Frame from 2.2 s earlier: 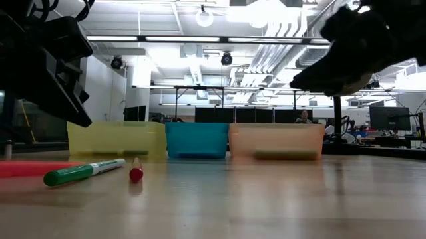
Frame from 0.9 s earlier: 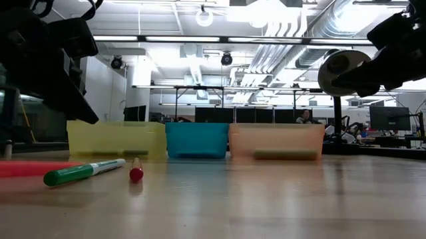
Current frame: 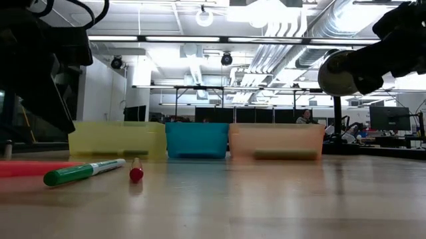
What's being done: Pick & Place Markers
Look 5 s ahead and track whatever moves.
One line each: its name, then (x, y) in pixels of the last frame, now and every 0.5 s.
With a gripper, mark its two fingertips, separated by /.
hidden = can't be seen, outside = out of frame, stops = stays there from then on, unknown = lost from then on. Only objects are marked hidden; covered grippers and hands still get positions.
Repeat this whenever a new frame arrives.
orange-red highlighter: (39, 169) (39, 169) (39, 169) (39, 169) (39, 168) (40, 167) (41, 167) (51, 152) (84, 132) (131, 122) (178, 113)
robot's left gripper: (71, 126)/(64, 116) (67, 116)/(59, 107) (62, 128)/(52, 119) (56, 137)/(46, 133) (52, 156)/(43, 156) (36, 174)/(18, 179) (29, 177)/(26, 178) (37, 167)/(33, 167) (108, 118)/(106, 118) (163, 108)/(163, 109) (192, 108)/(192, 109)

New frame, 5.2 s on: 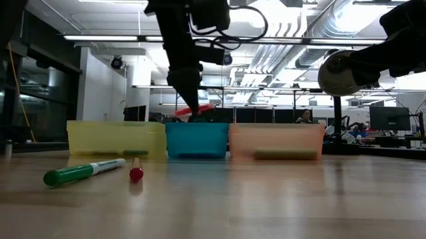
orange-red highlighter: (194, 110) (197, 119) (197, 130) (196, 144) (195, 153) stops
robot's left gripper: (196, 110)/(196, 110) (197, 117)/(196, 117) (198, 132)/(198, 133) (199, 132)/(198, 133) (194, 131)/(193, 132) (203, 94)/(203, 94) (195, 98)/(194, 99) (173, 87)/(168, 82) (100, 101)/(74, 90) (83, 116)/(44, 112) (131, 114)/(93, 118)

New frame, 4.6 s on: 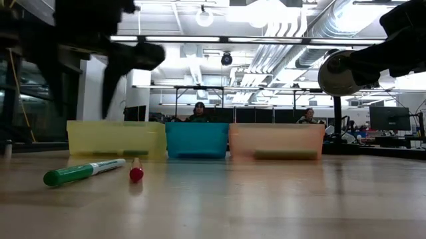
green-capped white marker: (87, 171) (87, 171) (87, 171) (85, 171) (89, 171) (97, 157) (107, 122) (117, 87) (124, 79) (124, 102) (124, 126)
robot's left gripper: (98, 114)/(60, 112) (126, 125)/(87, 129) (110, 167)/(68, 170) (105, 174)/(62, 175) (77, 176)/(70, 176) (54, 175)/(49, 175) (64, 136)/(61, 136) (111, 77)/(110, 78) (125, 79)/(125, 80) (124, 103)/(124, 104) (126, 122)/(125, 123)

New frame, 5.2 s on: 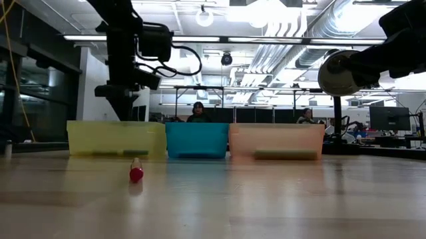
green-capped white marker: (125, 133) (122, 151) stops
red-capped marker: (136, 171) (136, 171) (136, 171) (136, 171) (136, 171) (136, 171) (136, 171) (136, 171) (136, 171) (139, 168) (153, 140)
robot's left gripper: (128, 124)/(127, 125) (126, 127)/(125, 127) (127, 127)/(124, 127) (124, 123)/(122, 123) (122, 118)/(122, 118) (139, 105)/(139, 105) (148, 98)/(148, 98) (145, 121)/(120, 125) (147, 160)/(116, 168) (117, 170)/(103, 172) (103, 177)/(98, 177)

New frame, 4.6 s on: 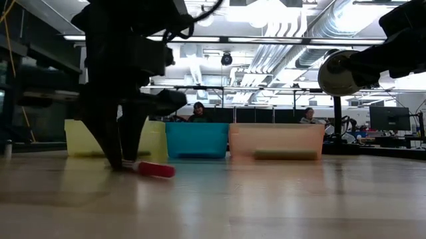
red-capped marker: (140, 168) (156, 133) (172, 98) (162, 42) (131, 16) (116, 35) (111, 60) (120, 86) (123, 112) (110, 138) (110, 143)
robot's left gripper: (110, 176)/(100, 177) (110, 176)/(106, 176) (158, 132)/(156, 131) (155, 42)/(154, 42) (125, 14)/(124, 13) (110, 32)/(109, 32) (105, 59)/(105, 60) (119, 82)/(119, 82) (121, 111)/(120, 110) (107, 134)/(106, 134) (113, 145)/(113, 145)

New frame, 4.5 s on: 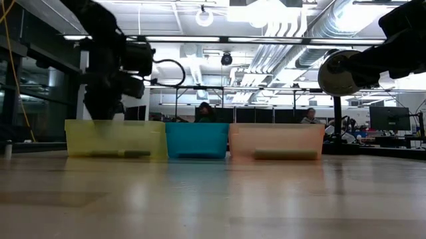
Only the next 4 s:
red-capped marker: (110, 138) (110, 143) (109, 148) (109, 153) stops
robot's left gripper: (107, 134)/(106, 134) (113, 145)/(113, 145) (117, 149)/(113, 149) (151, 96)/(149, 94) (145, 49)/(144, 49) (110, 51)/(110, 51) (95, 36)/(95, 36) (95, 49)/(95, 49) (94, 50)/(94, 50)

